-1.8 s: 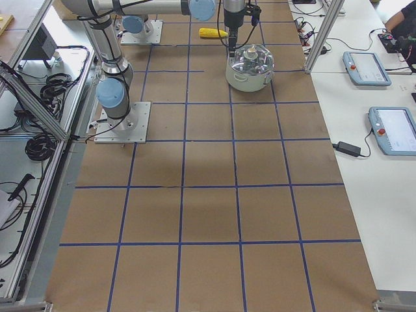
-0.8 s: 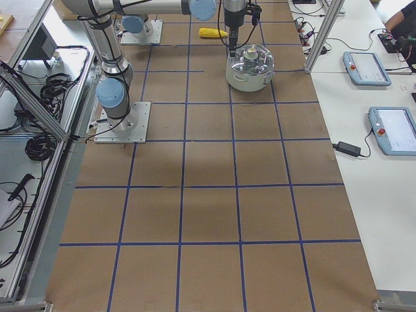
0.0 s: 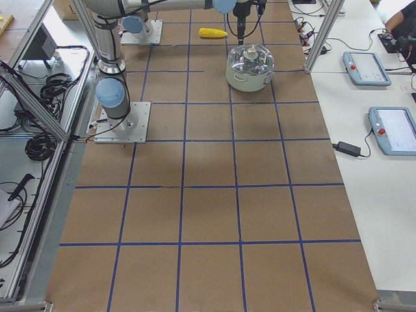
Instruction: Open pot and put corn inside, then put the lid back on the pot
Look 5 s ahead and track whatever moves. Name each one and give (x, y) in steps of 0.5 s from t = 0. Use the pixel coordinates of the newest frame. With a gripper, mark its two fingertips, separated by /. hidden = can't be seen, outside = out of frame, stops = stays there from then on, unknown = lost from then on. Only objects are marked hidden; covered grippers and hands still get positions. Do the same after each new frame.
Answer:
glass pot lid: (251, 59) (251, 59) (251, 59) (251, 59) (251, 59) (250, 59) (249, 55) (247, 52) (241, 54) (235, 56) (230, 58)
robot's left gripper: outside outside outside outside outside outside outside outside outside (209, 8)/(210, 15) (208, 21)/(207, 29)
robot's right gripper: (243, 32)/(242, 44) (252, 37)/(251, 48) (254, 43)/(253, 54) (253, 46)/(253, 56) (253, 49)/(253, 56) (253, 49)/(253, 55) (251, 46)/(251, 52) (251, 40)/(251, 46) (250, 36)/(250, 42) (241, 43)/(241, 50) (235, 47)/(234, 54)

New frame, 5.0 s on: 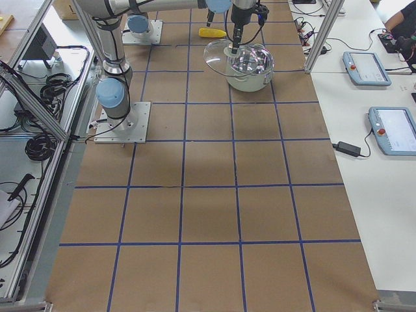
glass pot lid: (229, 58) (230, 58) (230, 58) (231, 58) (231, 58) (231, 58) (231, 59) (232, 61) (233, 62) (234, 60) (238, 54)
yellow corn cob: (213, 33) (216, 30) (218, 27) (221, 25) (233, 27) (246, 29) (253, 35) (255, 45) (253, 56) (246, 66) (247, 66)
robot's left gripper: (208, 20)/(207, 28) (208, 28)/(207, 35) (209, 31)/(208, 34) (216, 23)/(216, 25) (227, 19)/(227, 21) (238, 25)/(239, 27) (246, 40)/(248, 42) (248, 50)/(249, 52) (246, 52)/(249, 58) (248, 37)/(251, 45) (242, 4)/(243, 11)
robot's right gripper: (235, 47)/(234, 54) (235, 47)/(234, 54) (235, 47)/(234, 54) (236, 46)/(235, 53) (236, 46)/(235, 53) (236, 46)/(235, 53) (236, 47)/(236, 54) (237, 51)/(236, 57) (237, 51)/(236, 58) (237, 49)/(237, 56) (241, 35)/(241, 41)

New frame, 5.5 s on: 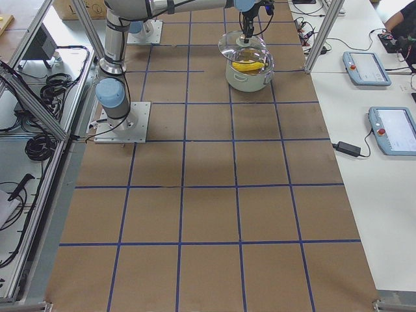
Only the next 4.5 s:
glass pot lid: (242, 47) (246, 52) (249, 56) (250, 57) stops
robot's right gripper: (245, 37)/(246, 43) (248, 43)/(249, 49) (250, 46)/(252, 52) (251, 47)/(253, 53) (251, 48)/(253, 54) (253, 48)/(254, 54) (255, 46)/(257, 54) (259, 39)/(260, 49) (251, 41)/(252, 54) (237, 47)/(238, 60)

